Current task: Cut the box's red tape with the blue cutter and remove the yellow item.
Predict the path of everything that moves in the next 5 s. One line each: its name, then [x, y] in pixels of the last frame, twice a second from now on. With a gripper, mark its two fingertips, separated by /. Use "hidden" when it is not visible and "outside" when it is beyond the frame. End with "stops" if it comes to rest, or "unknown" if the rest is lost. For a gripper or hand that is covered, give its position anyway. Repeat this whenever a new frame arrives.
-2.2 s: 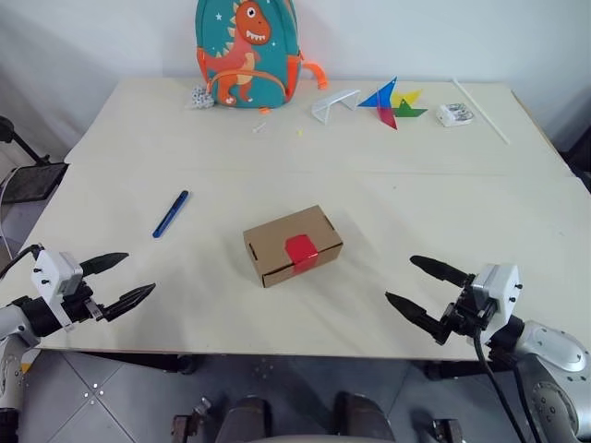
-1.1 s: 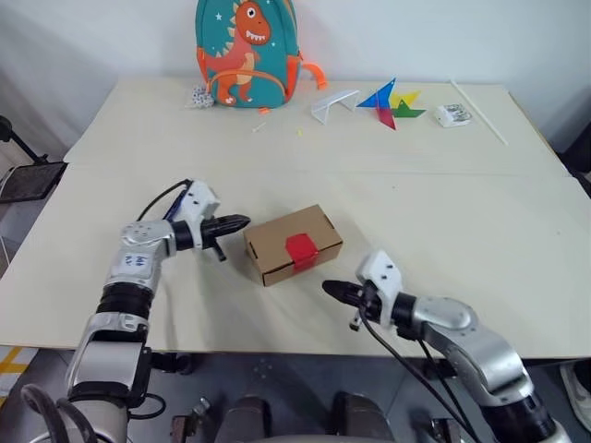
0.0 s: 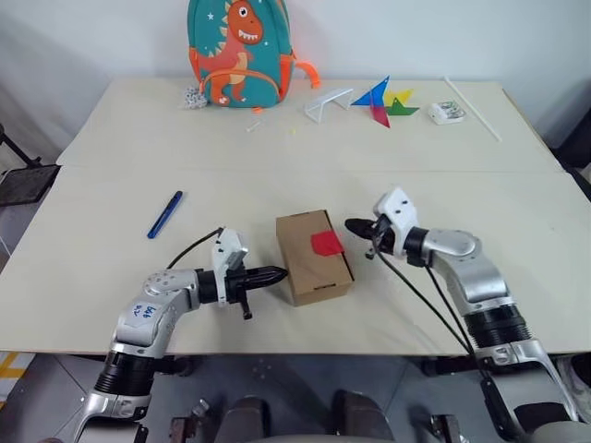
cardboard box with red tape: [315, 258] [319, 256] [323, 254] [325, 255] stops
blue cutter: [165, 214] [165, 214] [165, 214] [165, 214] [165, 214] [165, 214] [164, 216] [165, 221] [191, 270] [271, 307] [292, 321]
left gripper: [287, 271]/[286, 274] [292, 278]/[291, 280] [301, 283]/[300, 286] [173, 278]/[188, 284] [92, 249]/[128, 260] [134, 212]/[166, 223] [151, 216]/[173, 223] [162, 222]/[169, 226] [190, 268]/[190, 274] [272, 305]/[270, 311] [293, 319]/[292, 325]
right gripper: [345, 221]/[345, 224] [354, 224]/[354, 227] [350, 230]/[350, 233] [389, 221]/[381, 243] [389, 213]/[370, 266] [376, 215]/[361, 271] [372, 213]/[356, 267] [374, 211]/[356, 266] [389, 225]/[372, 278] [409, 262]/[389, 314] [414, 290]/[396, 339]

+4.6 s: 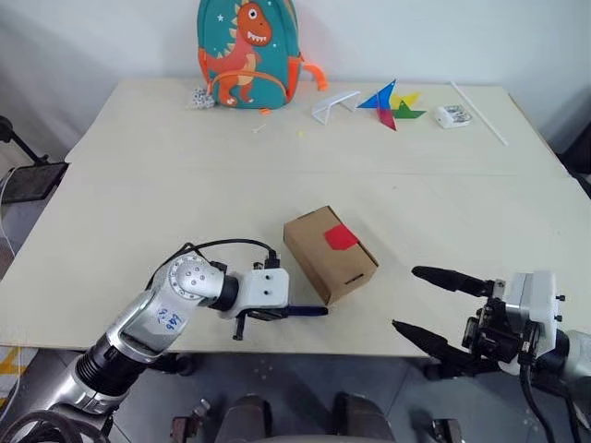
blue cutter: [288, 311] [293, 324] [298, 327] [301, 328] [300, 329] [298, 329] [297, 330] [295, 330] [323, 301] [340, 280] [344, 272]
left gripper: [290, 309]/[288, 315] [294, 321]/[293, 328] [298, 325]/[297, 331] [299, 326]/[298, 332] [299, 326]/[298, 332] [297, 326]/[297, 333] [298, 327]/[297, 333] [298, 328]/[297, 334] [316, 295]/[313, 303] [330, 271]/[327, 280] [334, 264]/[331, 272]
right gripper: [412, 270]/[392, 321] [415, 295]/[398, 343] [365, 314]/[360, 330] [334, 329]/[334, 332] [322, 330]/[322, 334] [313, 330]/[313, 334] [314, 335]/[314, 339] [316, 340]/[316, 343] [372, 293]/[371, 314] [351, 266]/[351, 281] [325, 265]/[325, 269]

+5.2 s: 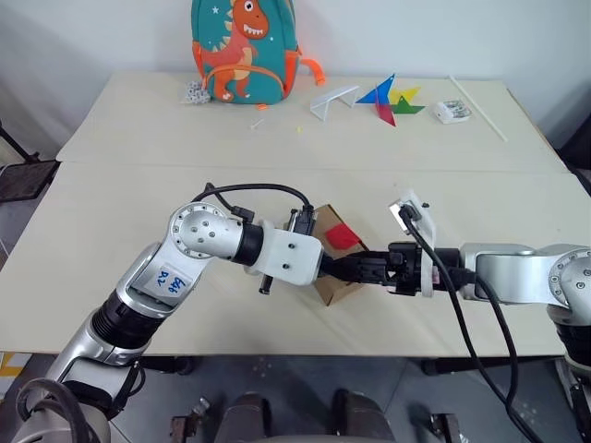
blue cutter: [344, 269] [344, 267] [342, 264] [344, 263] [344, 259] [337, 257] [380, 233] [427, 268] [386, 225] [367, 227] [365, 226]
left gripper: [334, 261]/[331, 269] [334, 259]/[331, 268] [331, 258]/[329, 266] [335, 258]/[332, 266] [337, 244]/[331, 279] [299, 239]/[294, 294] [259, 216]/[266, 243] [316, 221]/[315, 225] stops
right gripper: [326, 266]/[326, 269] [328, 267]/[328, 270] [324, 264]/[324, 268] [323, 261]/[323, 265] [323, 257]/[323, 260] [331, 255]/[331, 258] [381, 233]/[380, 237] [425, 266]/[424, 270] [380, 222]/[380, 226] [358, 223]/[357, 227] [356, 222]/[356, 226]

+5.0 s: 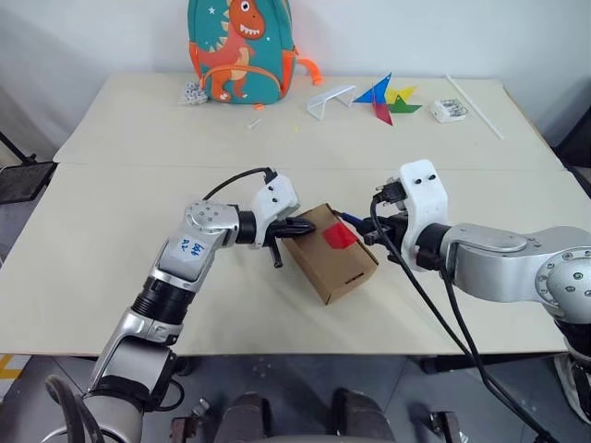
cardboard box with red tape: [330, 255] [329, 255] [329, 256] [329, 257] [331, 259] [333, 262] [338, 264] [340, 267] stops
blue cutter: [365, 226] [365, 231] [365, 235] [365, 239] [371, 248] [376, 255] [383, 262] [386, 270] [389, 277] [392, 283] [421, 277]
left gripper: [316, 226]/[315, 229] [318, 230]/[317, 233] [320, 235]/[319, 237] [322, 238]/[321, 242] [324, 241]/[323, 244] [328, 243]/[327, 246] [331, 245]/[330, 248] [332, 249]/[331, 251] stops
right gripper: [356, 222]/[356, 226] [356, 227]/[356, 231] [356, 232]/[356, 235] [356, 235]/[356, 239] [364, 246]/[363, 249] [370, 253]/[369, 256] [377, 261]/[376, 265] [381, 269]/[380, 273] [384, 275]/[383, 279] [387, 281]/[386, 285] [417, 274]/[415, 278]

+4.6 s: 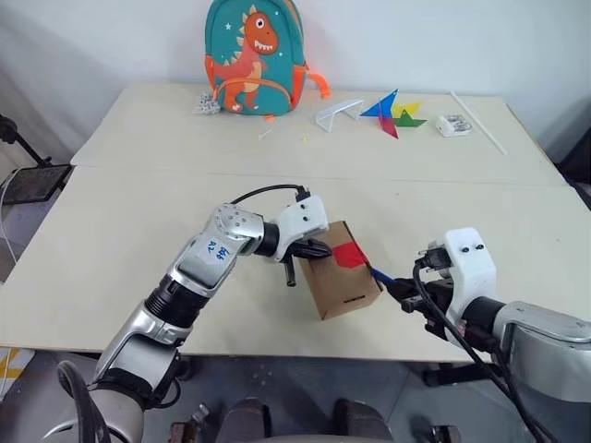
cardboard box with red tape: [340, 269] [338, 269] [337, 269] [335, 268] [332, 268] [329, 268] [325, 268] stops
blue cutter: [392, 284] [428, 275] [464, 265] [490, 260] [481, 275] [478, 280] stops
left gripper: [332, 251]/[331, 254] [331, 250]/[330, 253] [330, 250]/[329, 252] [328, 247]/[327, 250] [321, 234]/[320, 237] [310, 226]/[310, 229] [302, 248]/[301, 251] [290, 261]/[289, 263] [281, 245]/[280, 247] [316, 249]/[315, 251] [315, 251]/[314, 253]
right gripper: [388, 282]/[387, 286] [424, 272]/[423, 276] [460, 261]/[458, 266] [488, 250]/[482, 257] [484, 238]/[462, 255] [443, 235]/[420, 255] [394, 262]/[384, 273] [364, 281]/[363, 286] [391, 267]/[383, 276] [353, 257]/[353, 260] [348, 263]/[348, 266]

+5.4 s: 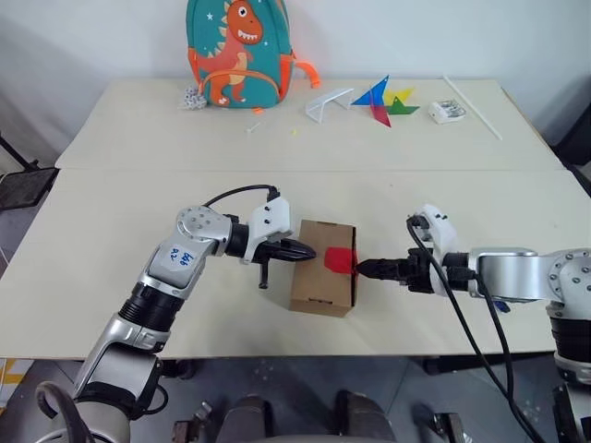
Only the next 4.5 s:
cardboard box with red tape: [322, 268] [322, 268] [330, 269] [335, 270] [335, 270] [331, 269] [330, 269] [331, 269] [346, 258] [360, 246]
left gripper: [317, 253]/[316, 256] [321, 256]/[320, 258] [324, 261]/[323, 264] [323, 261]/[322, 264] [322, 261]/[321, 264] [319, 261]/[318, 264] [316, 260]/[315, 263] [318, 260]/[317, 263] [322, 251]/[321, 253] [327, 241]/[326, 244]
right gripper: [356, 267]/[356, 269] [353, 266]/[352, 269] [390, 262]/[361, 274] [406, 267]/[380, 276] [370, 262]/[370, 265] [367, 269]/[367, 272] [350, 269]/[350, 271] [348, 275]/[348, 279] [364, 257]/[364, 261] [380, 240]/[380, 243]

